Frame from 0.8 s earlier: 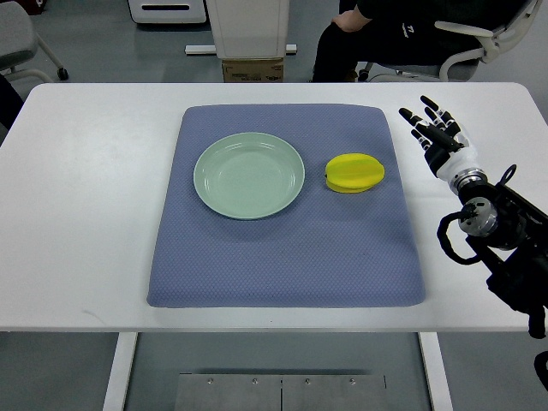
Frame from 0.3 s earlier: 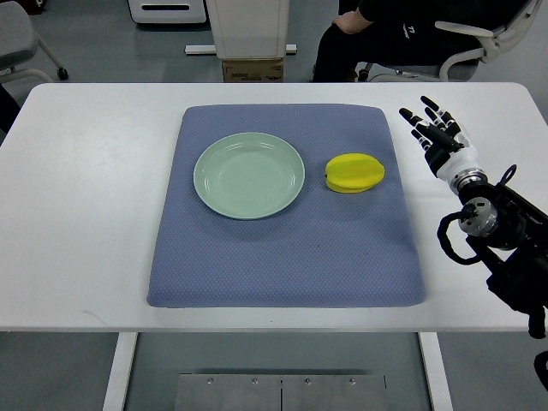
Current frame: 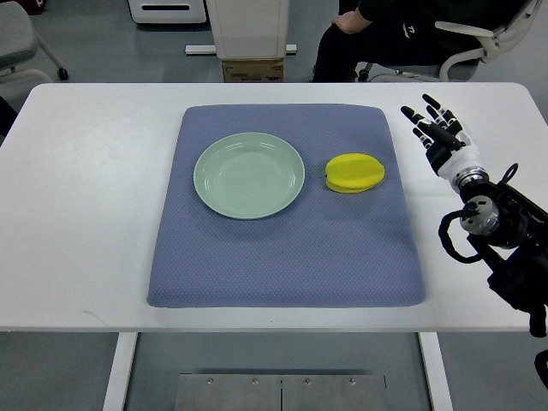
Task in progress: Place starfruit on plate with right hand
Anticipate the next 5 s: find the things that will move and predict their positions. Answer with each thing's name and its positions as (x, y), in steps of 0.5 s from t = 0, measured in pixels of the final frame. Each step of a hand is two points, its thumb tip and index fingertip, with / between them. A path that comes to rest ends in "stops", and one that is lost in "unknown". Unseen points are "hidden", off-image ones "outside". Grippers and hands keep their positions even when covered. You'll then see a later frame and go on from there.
right five-fingered robot hand: (402, 109)/(424, 96) (401, 106)/(423, 93) (403, 100)/(425, 87) (407, 88)/(431, 73) (412, 77)/(438, 60) (393, 85)/(413, 53) (380, 110)/(390, 66) (383, 136)/(381, 88) (387, 162)/(373, 110) (376, 185)/(362, 134) (363, 199)/(351, 150)

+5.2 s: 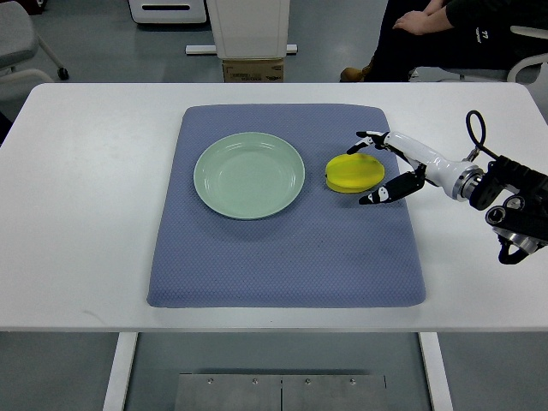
yellow starfruit: (355, 173) (355, 173) (355, 173) (355, 173) (352, 174) (352, 164) (329, 158) (282, 164) (268, 171) (263, 175) (263, 175)
right five-fingered robot hand: (360, 201)/(348, 152) (355, 201)/(343, 153) (347, 197)/(338, 150) (348, 196)/(339, 152) (344, 189)/(340, 152) (344, 177)/(341, 142) (322, 171)/(317, 135) (275, 176)/(271, 141) (267, 170)/(263, 128) (283, 141)/(287, 96) (336, 85)/(358, 54)

